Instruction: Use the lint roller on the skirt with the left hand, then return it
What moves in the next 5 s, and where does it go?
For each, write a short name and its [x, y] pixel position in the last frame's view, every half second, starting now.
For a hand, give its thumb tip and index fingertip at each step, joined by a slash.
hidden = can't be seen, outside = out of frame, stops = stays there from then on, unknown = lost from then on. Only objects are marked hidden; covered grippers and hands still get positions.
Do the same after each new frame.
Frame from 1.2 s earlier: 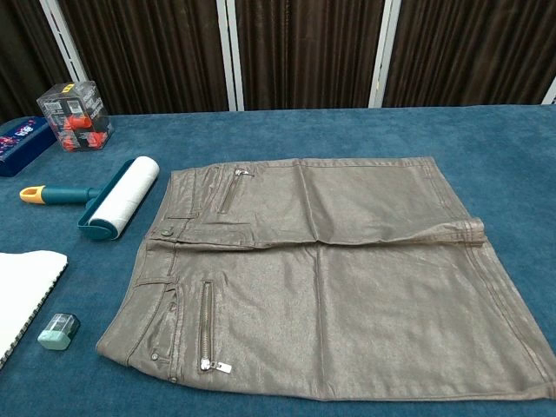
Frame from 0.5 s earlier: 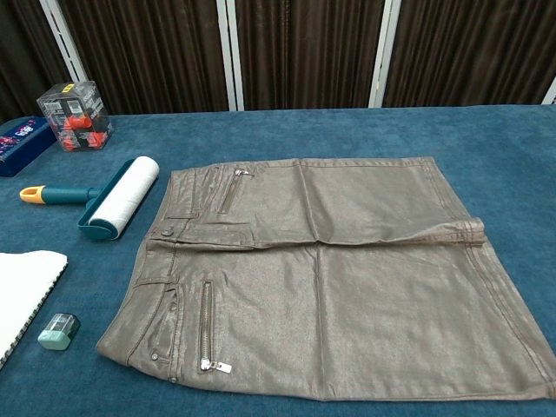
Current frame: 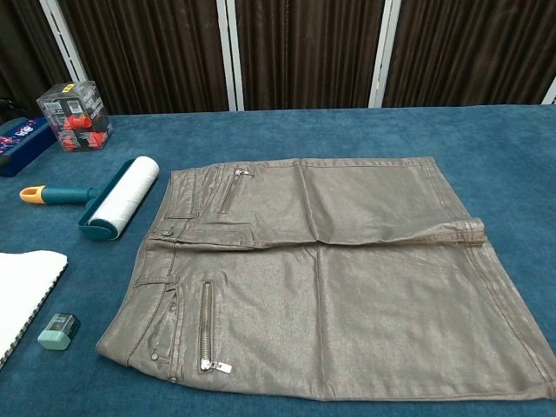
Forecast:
teal lint roller with white roll: [106, 197] [106, 197] [106, 197] [106, 198] [111, 194] [135, 179] [178, 179] [227, 210] [296, 240] [312, 248] [228, 213]
left robot hand: [7, 160]/[26, 111] [55, 196]/[76, 161] [76, 201]/[96, 172] [84, 204]/[97, 185] [86, 196]/[98, 182] [106, 170]/[121, 158] [149, 163]/[165, 152] [201, 190]/[216, 178] [271, 216]/[286, 204] [286, 225]/[301, 212] [201, 194]/[216, 182]

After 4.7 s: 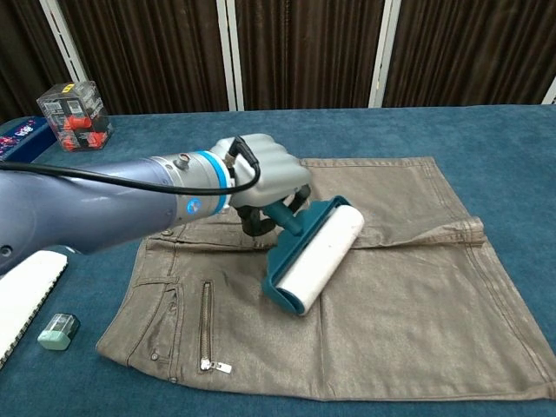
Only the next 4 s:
teal lint roller with white roll: [302, 244] [178, 192] [224, 211] [298, 244] [293, 249] [182, 206] [122, 203] [98, 206] [97, 209]
left robot hand: [275, 222]/[291, 209] [151, 175]/[166, 163] [196, 192]/[211, 181] [266, 226]/[281, 212] [259, 232]/[274, 220] [149, 195]/[165, 183] [91, 190]/[107, 179] [32, 137]/[60, 123] outside

